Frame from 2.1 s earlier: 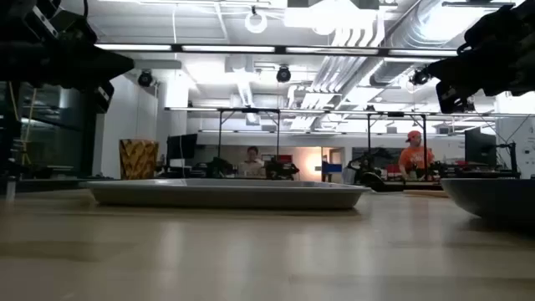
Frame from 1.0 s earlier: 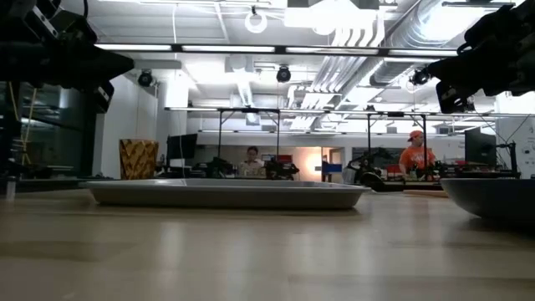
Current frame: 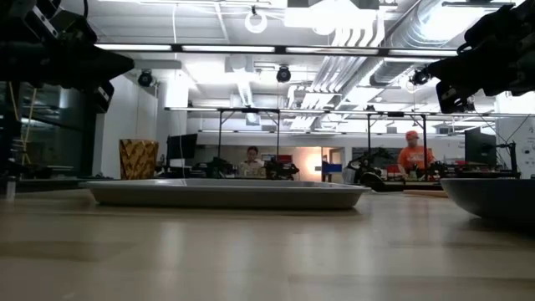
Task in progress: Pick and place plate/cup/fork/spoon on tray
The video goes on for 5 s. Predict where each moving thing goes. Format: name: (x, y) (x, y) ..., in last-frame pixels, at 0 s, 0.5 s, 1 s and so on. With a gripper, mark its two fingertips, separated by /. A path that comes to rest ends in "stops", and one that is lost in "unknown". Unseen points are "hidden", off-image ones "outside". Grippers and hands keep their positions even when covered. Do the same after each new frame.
amber textured cup: (139, 162) (139, 162) (139, 162) (139, 162) (139, 162) (139, 162) (139, 162) (139, 162) (141, 130) (166, 142) (191, 155)
robot's left gripper: (133, 65)/(133, 65) (133, 65)/(133, 65) (134, 50)/(134, 50) (147, 28)/(147, 26) (150, 112)/(164, 107) (146, 136)/(162, 134) (141, 158)/(157, 158) (144, 160)/(150, 160) (157, 118)/(157, 118) (206, 136)/(206, 136) (205, 150)/(205, 150)

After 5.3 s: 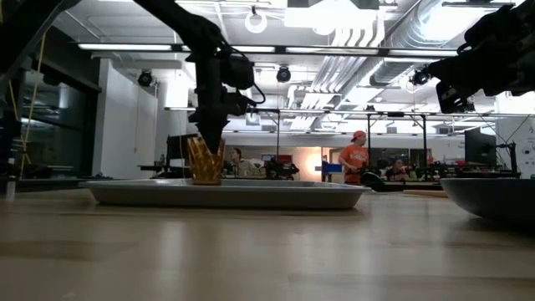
fork with wooden handle: (409, 193) (409, 193) (409, 193) (409, 193) (409, 193) (409, 193) (409, 193) (409, 193) (409, 191) (408, 186) (386, 179)
robot's left gripper: (213, 153)/(214, 153) (208, 152)/(211, 152) (214, 117)/(221, 115) (225, 46)/(232, 37) outside outside stops
robot's right gripper: (429, 70)/(429, 70) (429, 70)/(429, 70) (429, 70)/(429, 70) (429, 70)/(429, 70) (425, 51)/(425, 51) outside (380, 65)/(381, 66) (411, 164)/(425, 167) (409, 192)/(422, 192) (415, 196)/(421, 196) (395, 154)/(396, 154)

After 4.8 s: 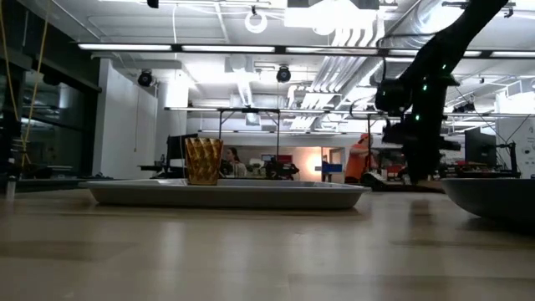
fork with wooden handle: (408, 184) (354, 171) (300, 159) (280, 167) (267, 181) stops
robot's right gripper: (414, 184)/(417, 184) (356, 125)/(357, 125) (295, 147)/(295, 147) (278, 180)/(278, 180) (276, 183)/(276, 182) (274, 184)/(274, 182) (280, 167)/(281, 165) (320, 111)/(322, 122) (420, 104)/(423, 121) (505, 126)/(511, 144) outside

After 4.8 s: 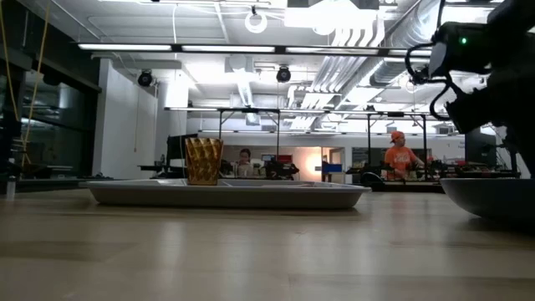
dark blue plate: (525, 201) (525, 201) (525, 201) (490, 166) (339, 83) (260, 113) (247, 161) (249, 169) (250, 177) stops
robot's right gripper: outside outside outside outside (385, 78)/(385, 78) (319, 145)/(319, 145) (314, 179)/(314, 179) (313, 178)/(316, 180) (308, 173)/(320, 181) (310, 130)/(321, 140) (318, 74)/(324, 87)

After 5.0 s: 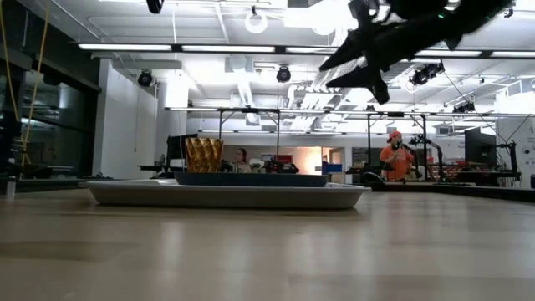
spoon with wooden handle: hidden hidden hidden hidden hidden hidden hidden (122, 82) (161, 89) (196, 101) (217, 100)
robot's left gripper: outside outside outside outside outside outside outside (17, 95)/(17, 95) (168, 103)/(168, 103) (187, 109)/(187, 109) (194, 113)/(194, 113)
robot's right gripper: (320, 71)/(325, 85) (327, 8)/(326, 27) (321, 12)/(321, 29) (320, 29)/(322, 45) (321, 35)/(323, 51) (321, 37)/(323, 52) (321, 36)/(323, 52) (321, 28)/(323, 48) (301, 51)/(306, 72) (273, 59)/(277, 75) (277, 80)/(283, 95)

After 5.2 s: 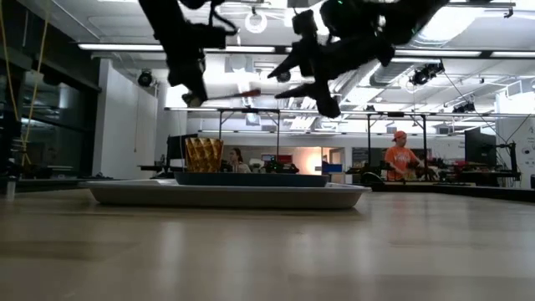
spoon with wooden handle: (221, 98) (237, 72) (241, 71) (245, 72) (249, 75) (254, 79) (258, 74) (265, 73) (285, 96) (284, 124) (276, 152)
robot's left gripper: (206, 99)/(206, 99) (228, 73)/(228, 73) (231, 70)/(231, 70) (232, 71)/(232, 71) (237, 81)/(237, 81) (239, 83)/(239, 83) (239, 81)/(240, 81) (234, 53)/(236, 58) outside outside outside
robot's right gripper: (269, 78)/(276, 96) (270, 61)/(270, 76) (271, 62)/(272, 77) (272, 67)/(272, 71) (272, 65)/(272, 71) (272, 65)/(272, 71) (272, 70)/(272, 71) (279, 73)/(279, 73) (294, 92)/(294, 92) (293, 152)/(293, 152) (284, 168)/(284, 168)

